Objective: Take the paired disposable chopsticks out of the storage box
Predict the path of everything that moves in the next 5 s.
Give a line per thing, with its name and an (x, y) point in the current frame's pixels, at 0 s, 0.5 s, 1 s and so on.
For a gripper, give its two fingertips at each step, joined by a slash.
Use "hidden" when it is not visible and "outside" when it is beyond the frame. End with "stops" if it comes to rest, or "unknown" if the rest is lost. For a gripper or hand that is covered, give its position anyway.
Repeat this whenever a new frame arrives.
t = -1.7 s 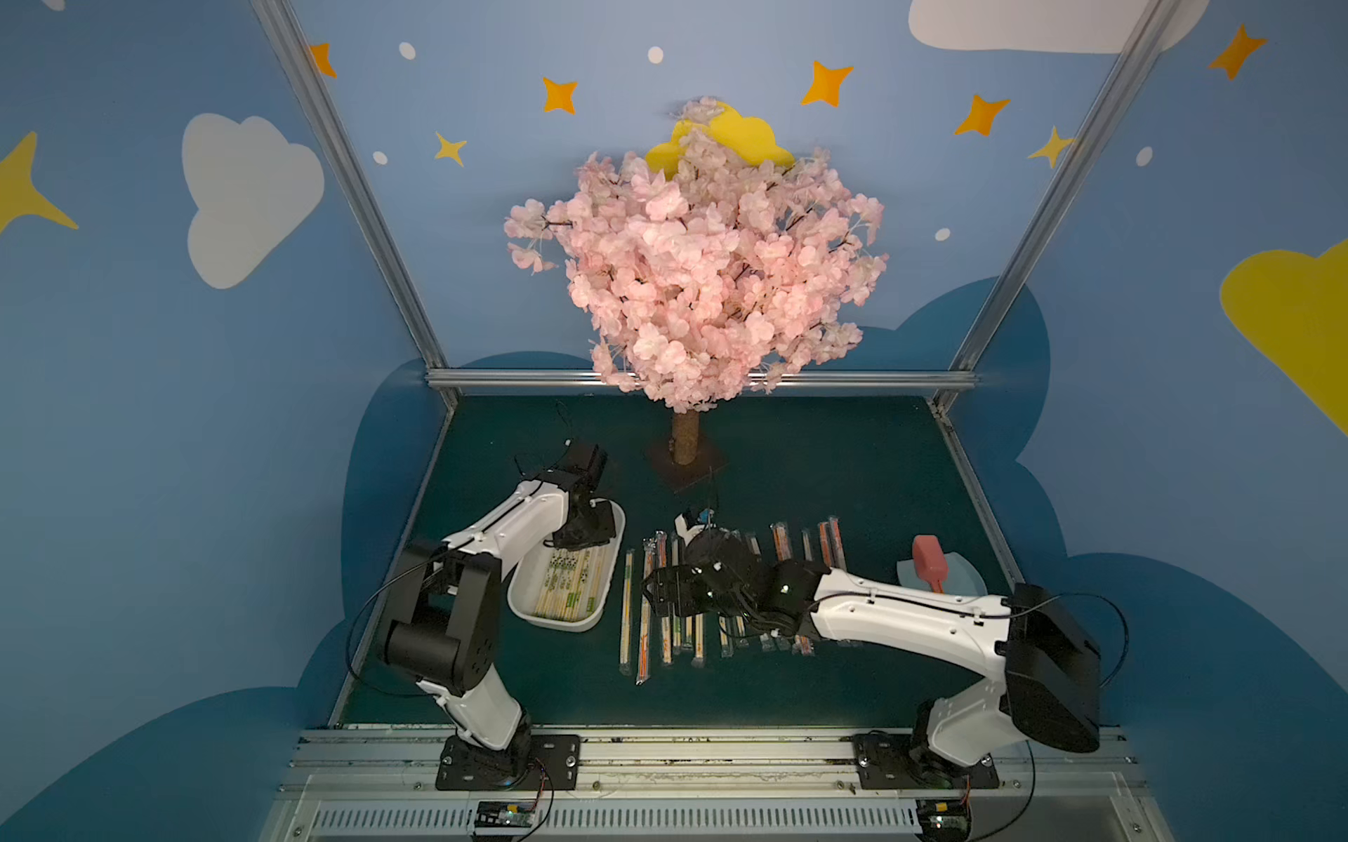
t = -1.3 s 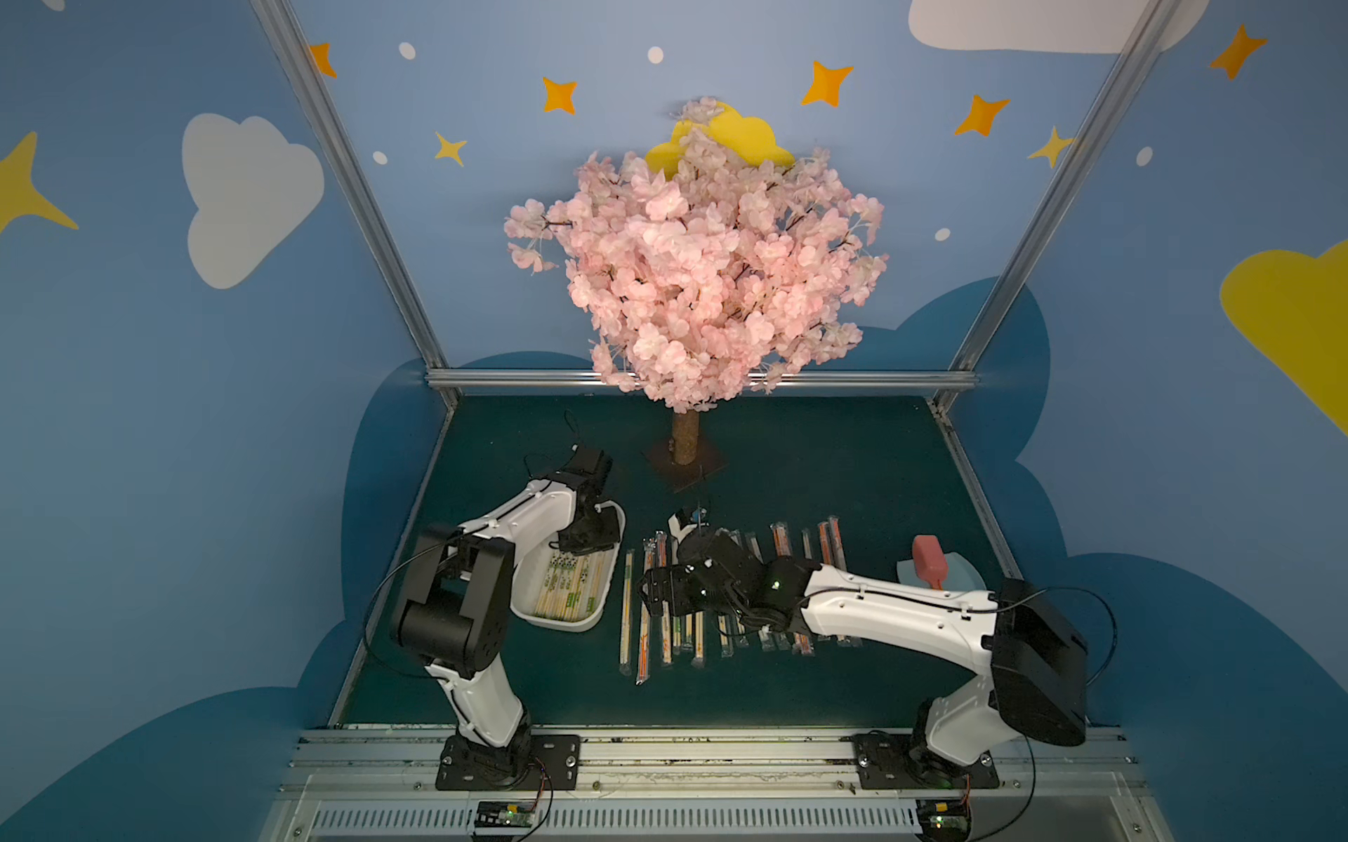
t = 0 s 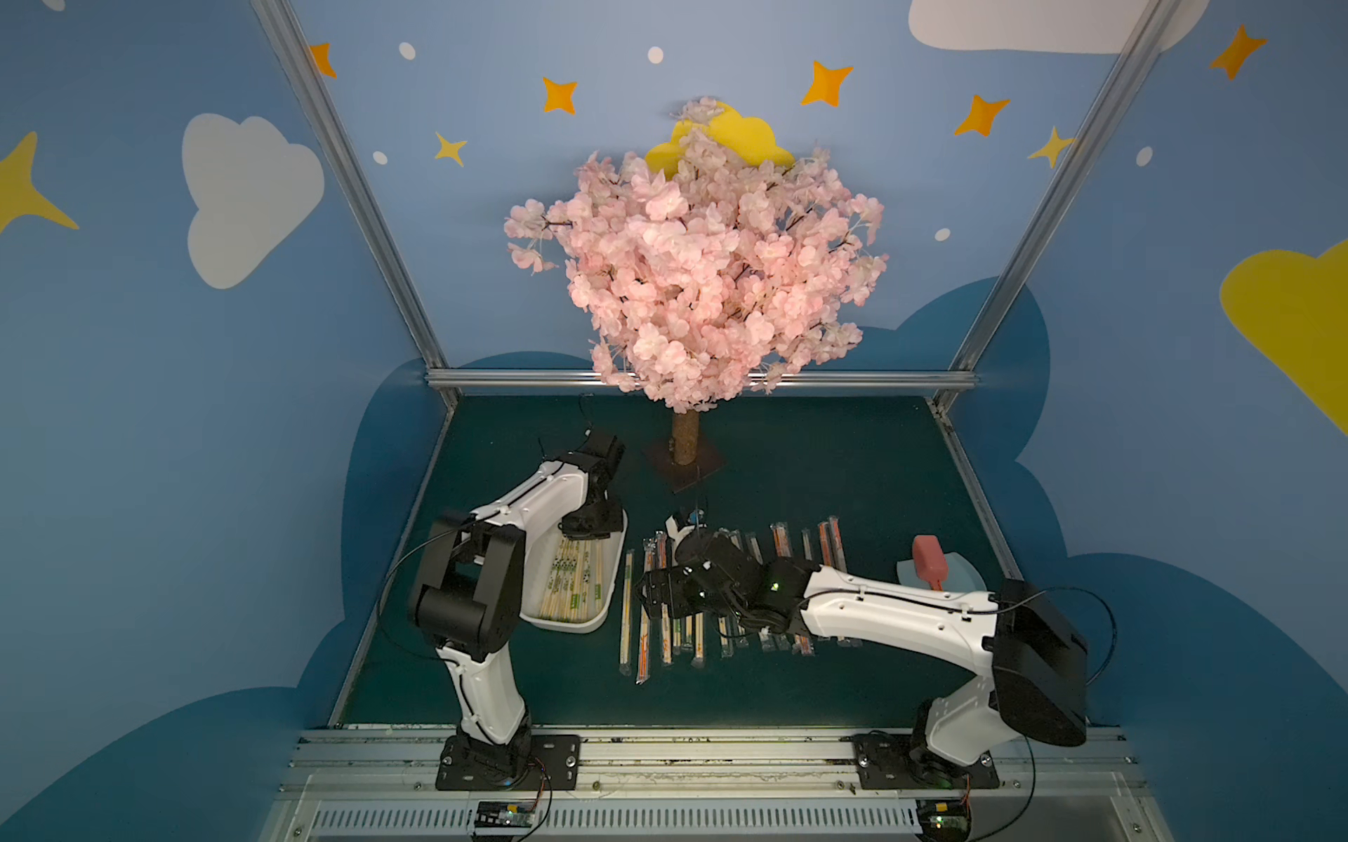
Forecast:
wrapped chopstick pair: (592, 570) (601, 556) (611, 566) (621, 581) (632, 597) (632, 600) (636, 577) (633, 601) stops
left gripper: (586, 539)/(596, 539) (596, 521)/(605, 521) (607, 534)/(615, 534) (617, 553)/(626, 553) (628, 573)/(636, 573) (628, 573)/(637, 573) (632, 556)/(640, 556) (627, 573)/(635, 573) (611, 566)/(628, 566) (570, 548)/(586, 548) (573, 550)/(590, 550)

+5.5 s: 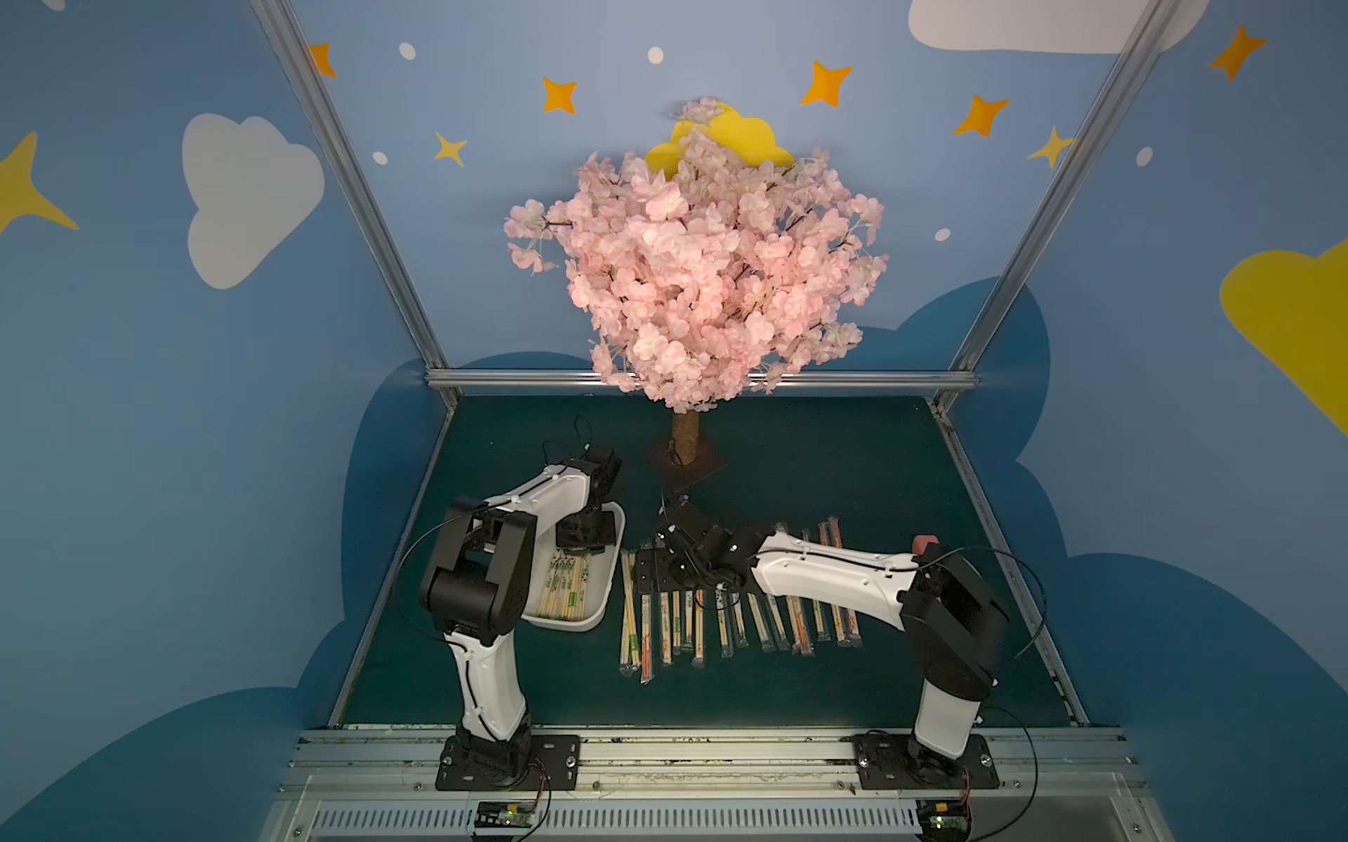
wrapped chopstick pair: (579, 568) (579, 568) (578, 568) (577, 568) (577, 568) (577, 568) (579, 568) (581, 568) (579, 565) (575, 555) (586, 538)
left gripper: (573, 554)/(590, 554) (570, 548)/(586, 548) (567, 546)/(583, 546) (565, 547)/(581, 547) (565, 548)/(582, 548) (568, 555)/(585, 555) (574, 559)/(589, 559) (577, 560)/(588, 560) (574, 547)/(583, 547) (569, 534)/(578, 534) (581, 525)/(590, 525)
right gripper: (638, 583)/(638, 564) (633, 582)/(633, 563) (626, 580)/(626, 561) (619, 579)/(619, 560) (620, 579)/(620, 560) (625, 583)/(625, 564) (626, 583)/(626, 564) (626, 583)/(626, 564) (620, 577)/(620, 558) stops

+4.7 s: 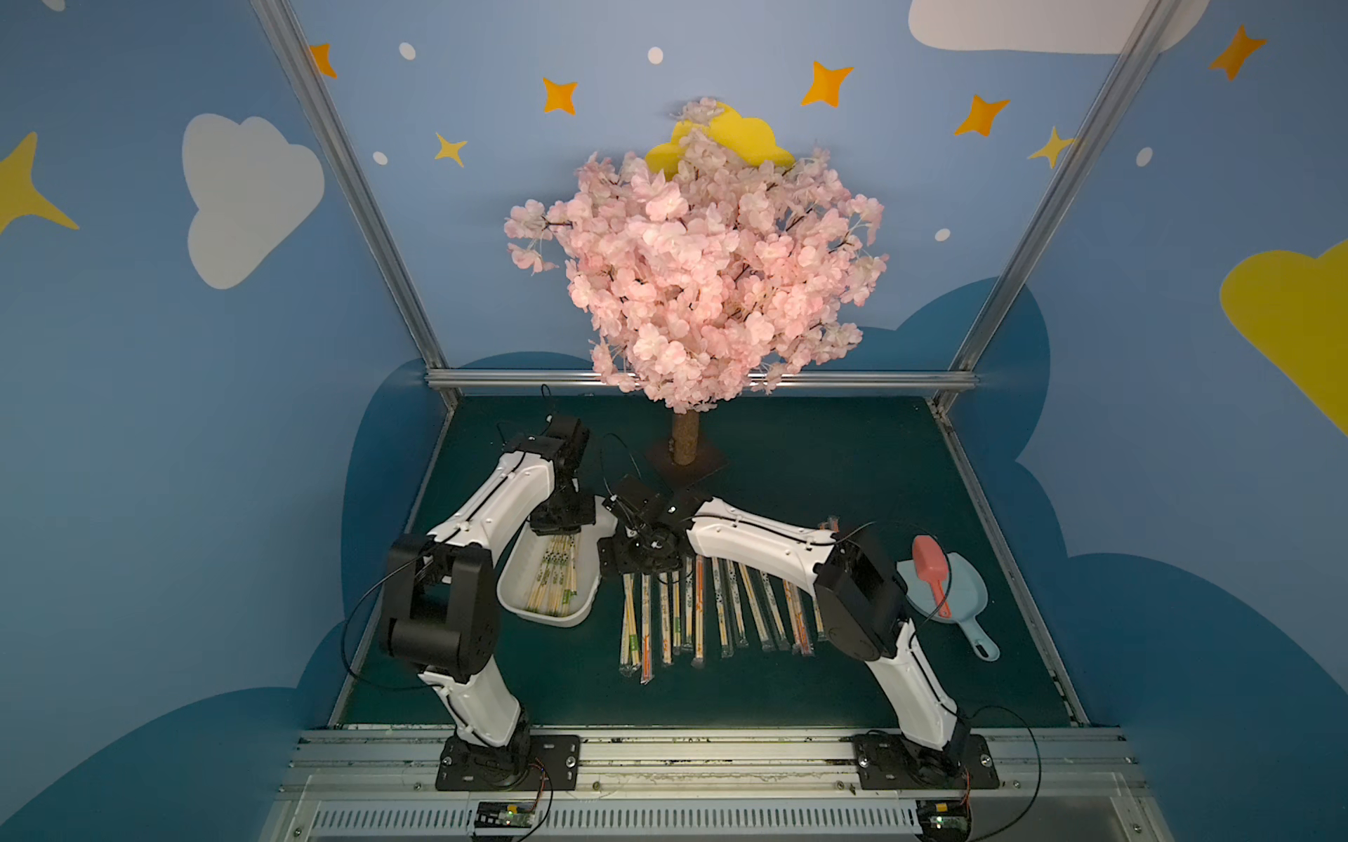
wrapped chopstick pair: (571, 545) (595, 536) (605, 556) (611, 575) (611, 595) (611, 613) stops
left gripper: (567, 530)/(575, 530) (590, 523)/(599, 523) (601, 545)/(609, 543) (606, 562)/(615, 561) (605, 576)/(615, 576) (600, 586)/(611, 587) (546, 545)/(563, 547) (548, 539)/(565, 541) (552, 537)/(566, 539) (547, 533)/(559, 534) (543, 529)/(553, 530)
right gripper: (602, 566)/(602, 547) (627, 571)/(627, 552) (644, 575)/(644, 556) (652, 577)/(652, 558) (650, 577)/(650, 558) (649, 577)/(649, 558) (645, 576)/(645, 557) (621, 568)/(621, 549) stops

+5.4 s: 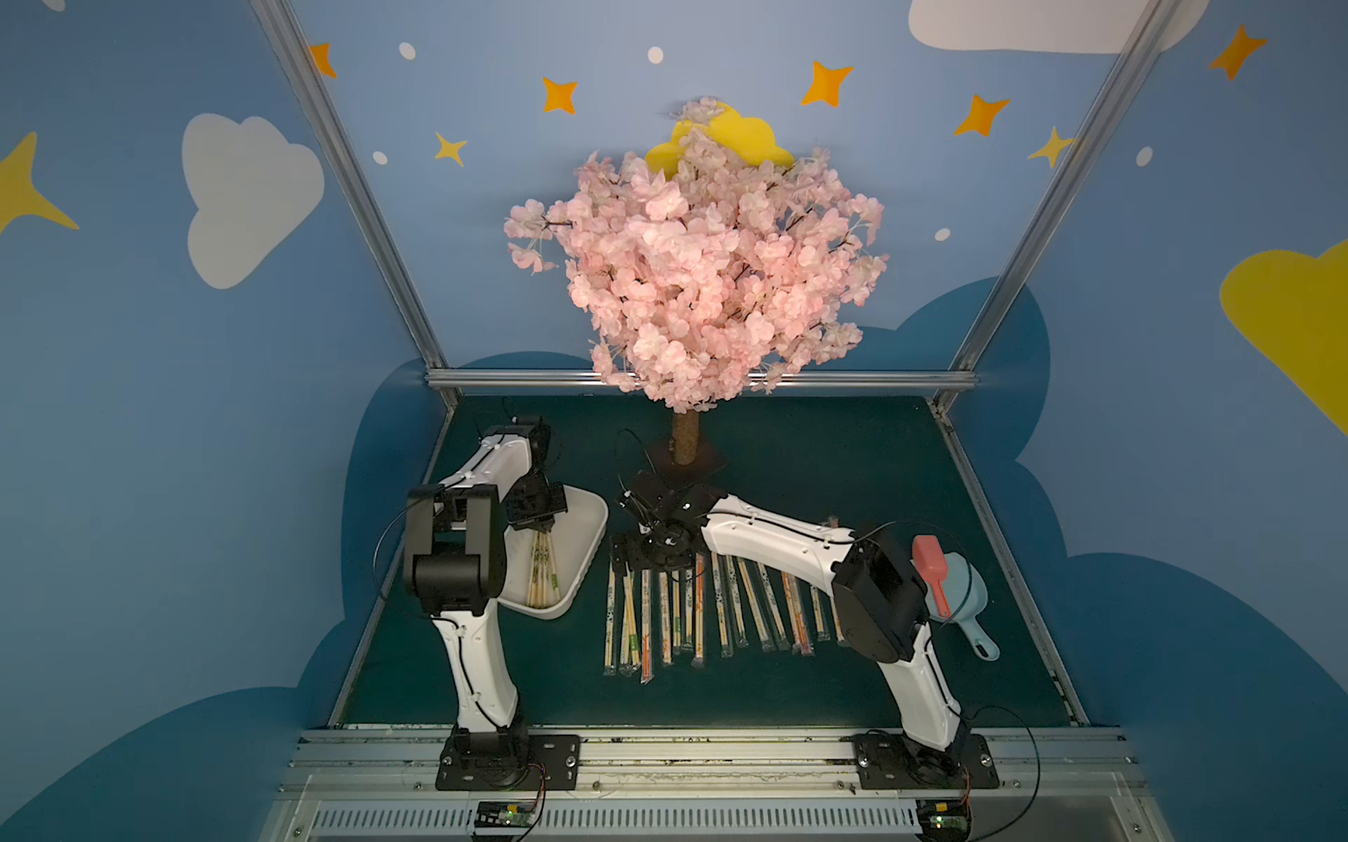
wrapped chopstick pair: (548, 554) (565, 546) (583, 538) (579, 540) (562, 548) (554, 552) (554, 552) (556, 541) (562, 514) (599, 516) (611, 552)
left gripper: (539, 526)/(548, 526) (557, 517)/(565, 516) (574, 507)/(583, 505) (569, 505)/(579, 503) (549, 508)/(562, 506) (538, 510)/(554, 508) (540, 515)/(554, 513) (549, 513)/(557, 511) (556, 495)/(565, 493) (591, 500)/(599, 496) (606, 535)/(614, 532)
right gripper: (615, 566)/(615, 547) (618, 571)/(618, 552) (620, 575)/(620, 556) (623, 577)/(623, 558) (625, 578)/(625, 559) (626, 579)/(626, 560) (626, 579)/(626, 560) (626, 579)/(626, 560) (626, 579)/(626, 560) (642, 578)/(642, 559) (656, 577)/(656, 558)

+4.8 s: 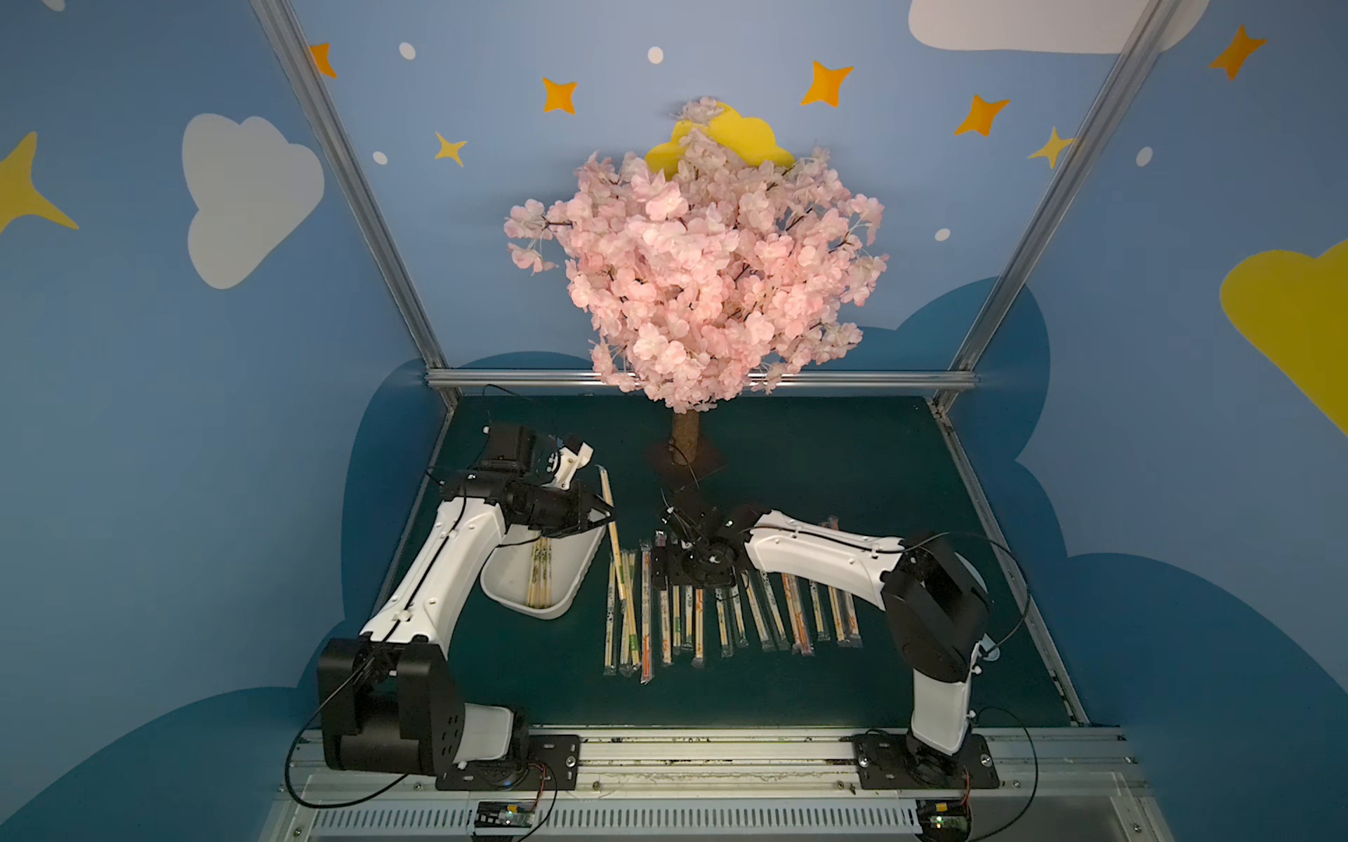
wrapped chopstick pair: (613, 535) (609, 579) (591, 608) stops
left gripper: (607, 518)/(615, 514) (604, 560)/(613, 560) (589, 579)/(598, 579) (587, 578)/(597, 578) (576, 565)/(590, 566) (542, 536)/(558, 537) (531, 524)/(548, 526) (531, 530)/(548, 533) (531, 533)/(548, 535) (531, 532)/(547, 533) (529, 524)/(546, 524)
right gripper: (655, 577)/(655, 558) (657, 577)/(657, 558) (657, 577)/(657, 558) (655, 576)/(655, 557) (651, 573)/(651, 554) (645, 570)/(645, 551) (636, 560)/(636, 541) (628, 554)/(628, 535) stops

